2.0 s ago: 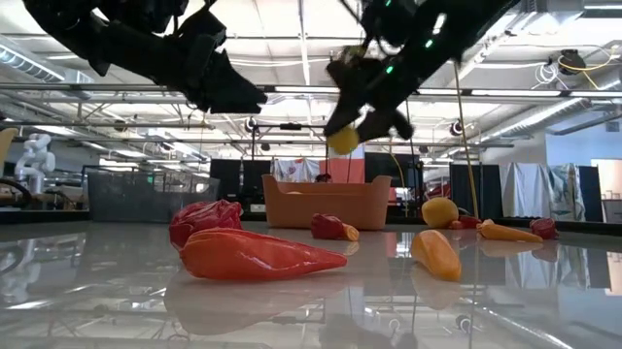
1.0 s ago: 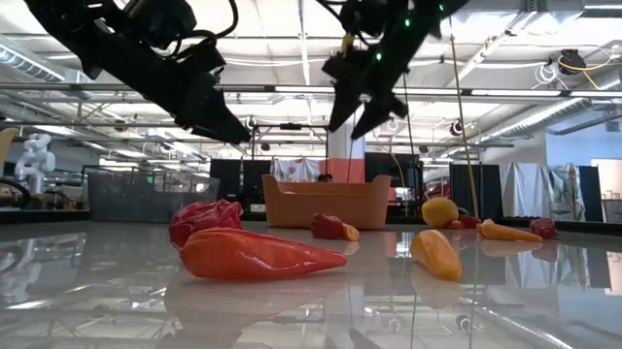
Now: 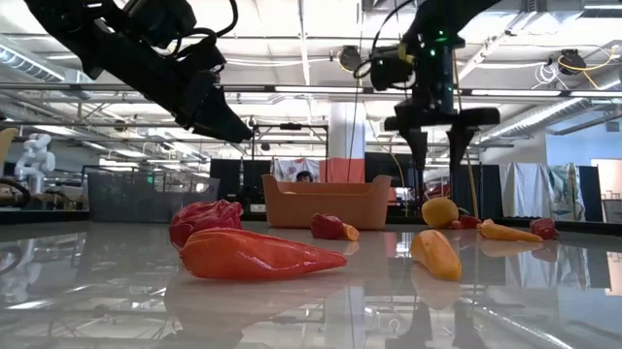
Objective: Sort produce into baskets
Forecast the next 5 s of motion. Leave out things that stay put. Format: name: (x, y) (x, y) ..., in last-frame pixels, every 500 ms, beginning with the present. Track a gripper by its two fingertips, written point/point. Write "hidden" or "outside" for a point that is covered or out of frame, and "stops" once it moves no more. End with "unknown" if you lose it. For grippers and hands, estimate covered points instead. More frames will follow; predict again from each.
yellow lemon: (439, 212) (439, 212) (439, 212) (433, 208) (417, 175) (353, 149) (308, 149) (311, 189) hidden hidden hidden
small orange pepper: (455, 225) (455, 225) (457, 225) (573, 229) (608, 230) stops
robot's left gripper: (243, 140)/(252, 136) (243, 140)/(252, 136) (246, 141)/(255, 139) (256, 148)/(266, 148) (246, 151)/(253, 152) (233, 134)/(239, 129) (233, 132)/(239, 126) (234, 130)/(239, 126) (236, 128)/(241, 123) (235, 131)/(241, 117) (250, 65)/(238, 19)
robot's right gripper: (452, 173)/(422, 172) (453, 194)/(427, 188) (459, 221)/(432, 217) (452, 221)/(429, 217) (439, 185)/(420, 181) (366, 145)/(356, 139) (306, 175)/(306, 167) (317, 184)/(319, 171) (325, 149)/(330, 141) (391, 137)/(392, 129) (438, 116)/(445, 109)

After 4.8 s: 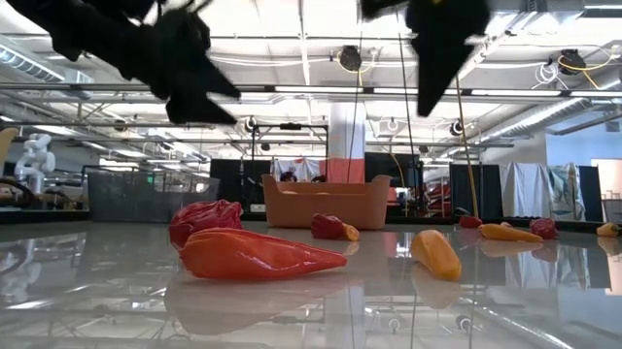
robot's left gripper: (238, 119)/(240, 93) (243, 6)/outside (253, 45)/outside (273, 65)/(241, 17) (284, 111)/(270, 92) (269, 153)/(273, 136) (336, 123)/(352, 88) (333, 181)/(351, 193) (335, 210)/(339, 222) (332, 233)/(335, 245) (330, 238)/(332, 246)
robot's right gripper: (427, 113)/(426, 102) (428, 96)/(432, 103) (327, 49)/(343, 65) (323, 76)/(339, 80) (301, 91)/(323, 93) (311, 107)/(322, 117) (442, 26)/(436, 28) outside outside outside outside

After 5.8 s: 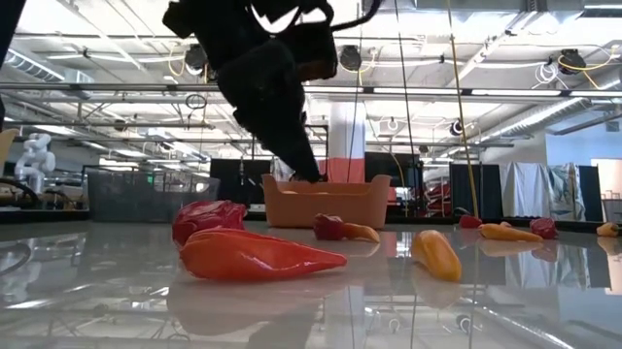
wrinkled dark red pepper: (329, 228) (329, 228) (330, 228) (330, 228) (334, 229) (330, 201) (126, 14) hidden hidden hidden hidden
robot's left gripper: (318, 182)/(318, 181) (334, 182)/(341, 182) (330, 225)/(342, 240) (334, 224)/(347, 236) (334, 231)/(341, 236) (332, 199)/(335, 196) (132, 22)/outside outside outside outside outside

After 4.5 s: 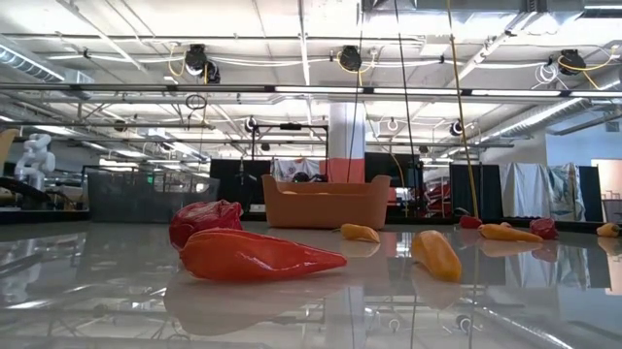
robot's left gripper: outside outside outside (599, 140)/outside outside outside outside outside (568, 179)/(596, 180) (179, 14)/outside outside
robot's right gripper: outside outside outside/(549, 31) outside outside outside outside outside outside outside outside

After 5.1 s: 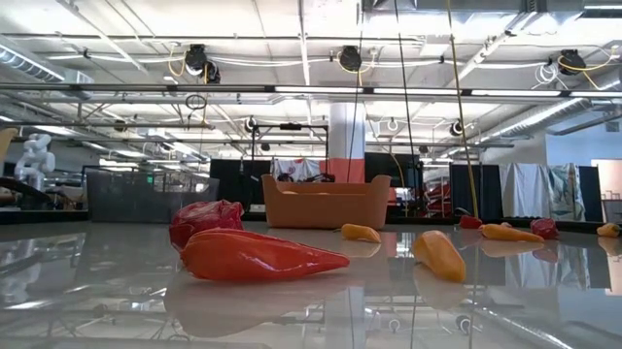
robot's left gripper: outside outside outside (58, 9)/outside outside (378, 74)/(389, 60) (312, 72)/(313, 53) (312, 34)/(311, 8) (310, 43)/(308, 16) stops
robot's right gripper: outside outside outside outside outside (477, 80)/(508, 89) (447, 152)/(477, 150) (447, 189)/(475, 183) (455, 222)/(482, 218) (459, 227)/(480, 224) (466, 227)/(475, 225)

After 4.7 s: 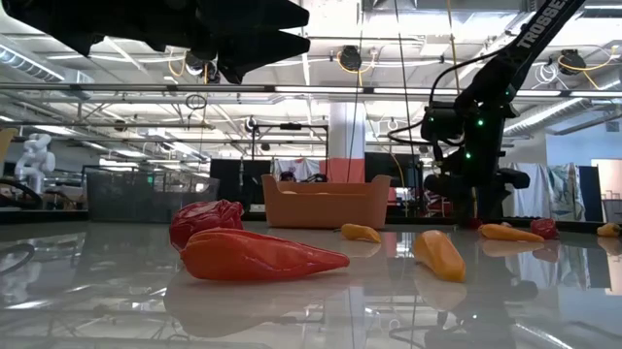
red pepper with green stem: (469, 222) (472, 223) (417, 170) (323, 79) hidden hidden hidden hidden hidden hidden hidden
robot's left gripper: (310, 43)/(308, 17) (299, 49)/(297, 28) (224, 73)/(224, 57) (200, 54)/(198, 32) (199, 64)/(201, 45) (200, 75)/(201, 59) stops
robot's right gripper: (462, 227)/(478, 225) (466, 226)/(472, 225) (423, 180)/(429, 182) (319, 66)/(321, 76) outside outside outside outside/(38, 75) (211, 60)/(208, 114) (244, 61)/(172, 80) (216, 204)/(157, 187)

